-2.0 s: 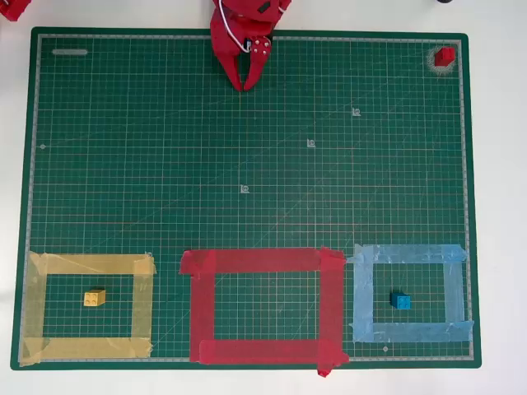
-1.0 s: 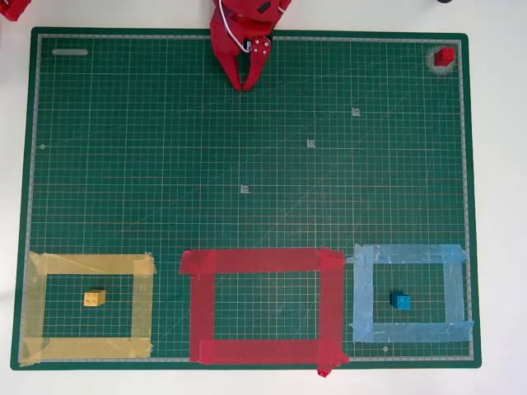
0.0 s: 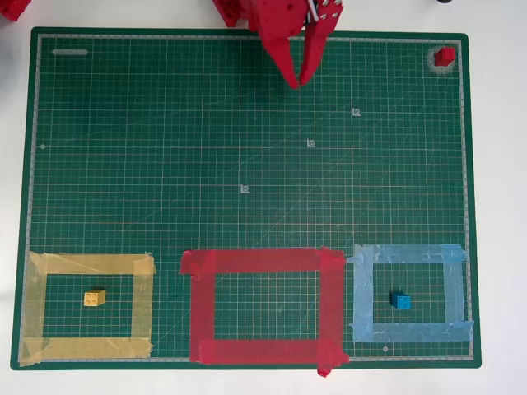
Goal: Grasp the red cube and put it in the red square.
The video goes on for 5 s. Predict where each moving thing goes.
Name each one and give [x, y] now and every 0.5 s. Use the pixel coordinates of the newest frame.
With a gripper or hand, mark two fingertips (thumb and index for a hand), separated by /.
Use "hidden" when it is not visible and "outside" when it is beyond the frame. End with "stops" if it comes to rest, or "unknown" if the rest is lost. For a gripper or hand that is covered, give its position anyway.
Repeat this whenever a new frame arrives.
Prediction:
human hand: outside [11, 21]/[19, 20] [52, 7]/[68, 11] [72, 2]/[87, 7] [88, 5]/[103, 9] [110, 11]/[124, 13] [129, 13]/[142, 14] [138, 3]/[152, 5] [136, 5]/[150, 6] [142, 13]/[155, 16] [149, 25]/[162, 25]
gripper: [300, 86]/[301, 86] [363, 80]/[364, 80] [412, 56]/[413, 56] [420, 17]/[421, 17] [400, 38]/[405, 38] [419, 46]/[424, 47] [450, 52]/[455, 53] [461, 52]/[467, 52] [448, 44]/[458, 46] [434, 51]/[455, 55] [430, 56]/[450, 61]

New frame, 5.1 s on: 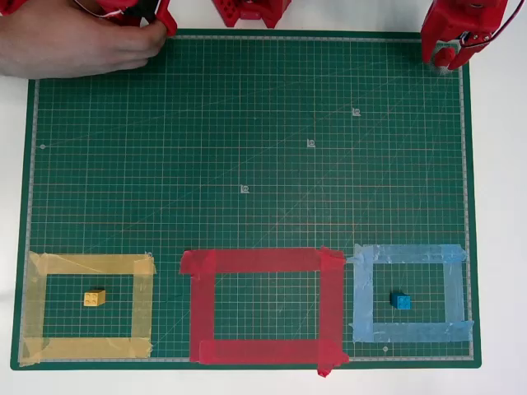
human hand: [151, 28]/[164, 28] [131, 21]/[145, 24] [45, 8]/[69, 13] [54, 2]/[73, 2] [70, 4]/[89, 2] [91, 4]/[109, 2] [120, 4]/[138, 2] [134, 3]/[153, 2] [134, 7]/[153, 3] [138, 8]/[157, 3] [146, 7]/[164, 3]
gripper: [430, 58]/[450, 62] [432, 64]/[452, 69] [410, 33]/[437, 32] [392, 24]/[415, 8] [413, 35]/[425, 12] [454, 31]/[460, 7] [459, 50]/[464, 28] [464, 36]/[467, 14] [457, 44]/[460, 22] [448, 63]/[453, 39] [457, 56]/[461, 32]

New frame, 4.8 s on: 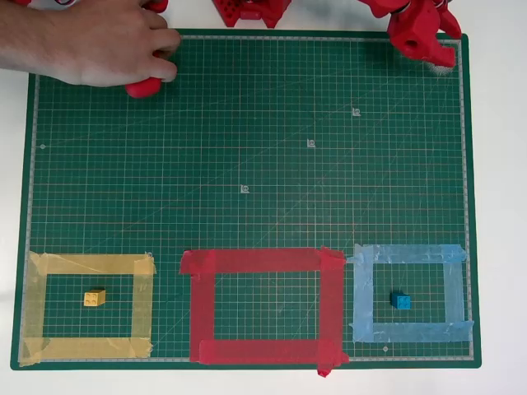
red toy brick: [445, 57] [445, 57] [445, 57] [447, 67] [378, 189] [257, 259] [241, 294] [251, 293] [257, 287] [259, 286] [261, 286]
human hand: [143, 5]/[161, 2] [148, 10]/[168, 5] [152, 18]/[171, 16] [136, 26]/[156, 27] outside outside outside outside outside outside outside
gripper: [457, 59]/[462, 35] [457, 58]/[461, 34] [445, 67]/[449, 44] [453, 72]/[454, 64] [403, 203]/[412, 196] [235, 271]/[248, 270] [236, 306]/[247, 306] [251, 294]/[260, 293] [254, 292]/[264, 291] [254, 290]/[269, 289] [258, 301]/[282, 300]

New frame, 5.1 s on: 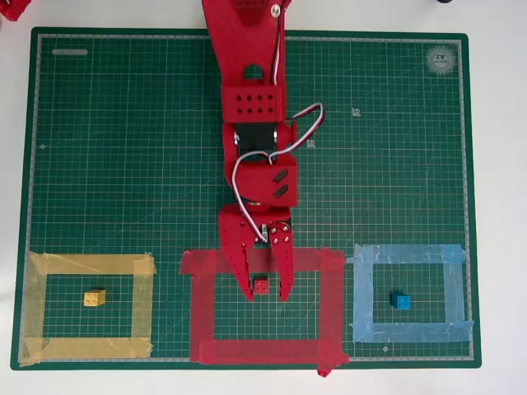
red toy brick: [261, 286] [261, 286] [261, 286] [261, 286] [261, 290] [262, 295] [263, 298] [263, 298] [263, 298] [263, 301] [263, 303]
gripper: [257, 304]/[283, 303] [235, 203]/[261, 203] [239, 176]/[242, 177] [265, 252]/[265, 252] [266, 277]/[266, 277] [257, 288]/[257, 288] [275, 289]/[275, 289] [275, 283]/[275, 283] [273, 284]/[273, 284] [266, 297]/[266, 297] [267, 298]/[267, 298]

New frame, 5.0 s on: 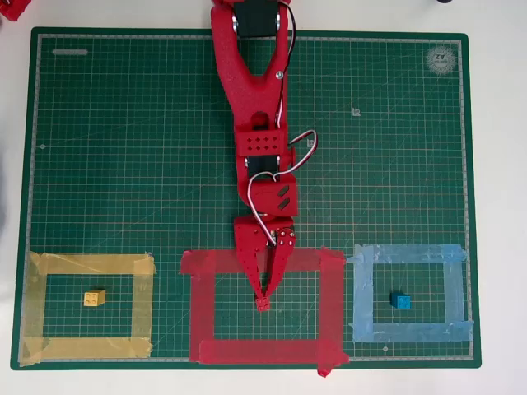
gripper: [267, 298]/[267, 298] [267, 253]/[267, 253] [260, 144]/[260, 144] [241, 128]/[241, 128] [240, 109]/[240, 109] [241, 91]/[241, 91] stops

